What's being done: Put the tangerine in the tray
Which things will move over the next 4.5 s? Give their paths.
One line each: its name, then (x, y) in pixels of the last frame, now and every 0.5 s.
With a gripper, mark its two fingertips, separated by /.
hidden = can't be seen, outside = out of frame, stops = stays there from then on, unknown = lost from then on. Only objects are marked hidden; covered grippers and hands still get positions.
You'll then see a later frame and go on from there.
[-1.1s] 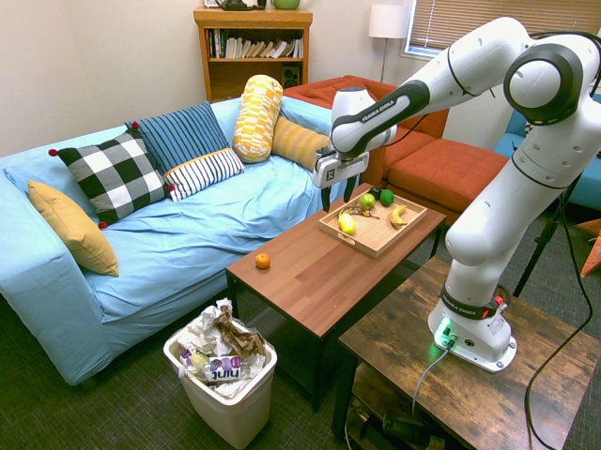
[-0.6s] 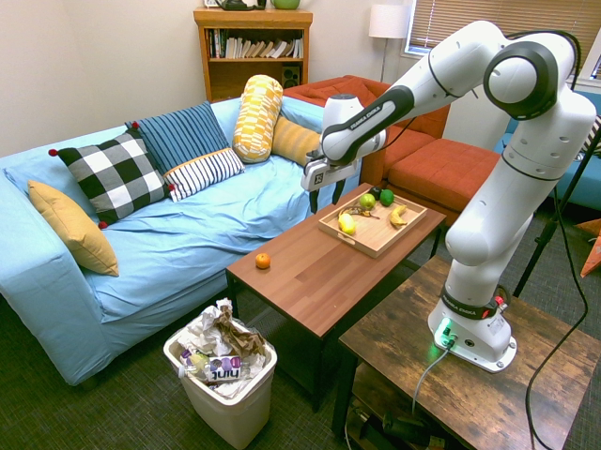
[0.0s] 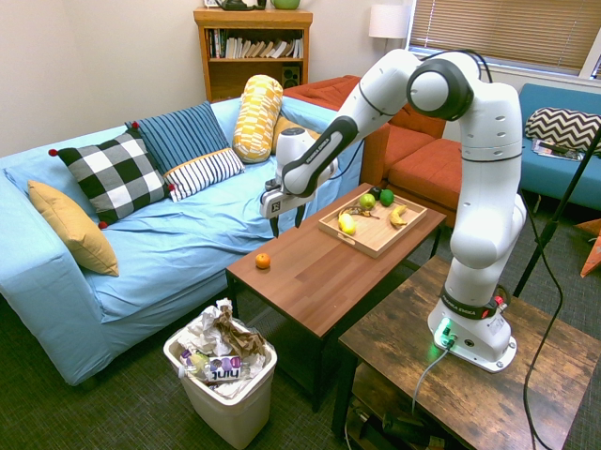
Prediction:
small orange tangerine: (263, 261) (263, 261) (263, 261) (264, 261) (272, 243) (285, 214) (328, 204) (370, 205) (371, 225) (371, 230)
robot gripper: (276, 236)/(297, 227) (264, 251)/(284, 241) (255, 263)/(276, 253) (257, 266)/(274, 257) (267, 246)/(281, 239) (280, 216)/(291, 212) (323, 205)/(335, 203) (364, 206)/(377, 205) (366, 226)/(377, 224) (366, 231)/(380, 229)

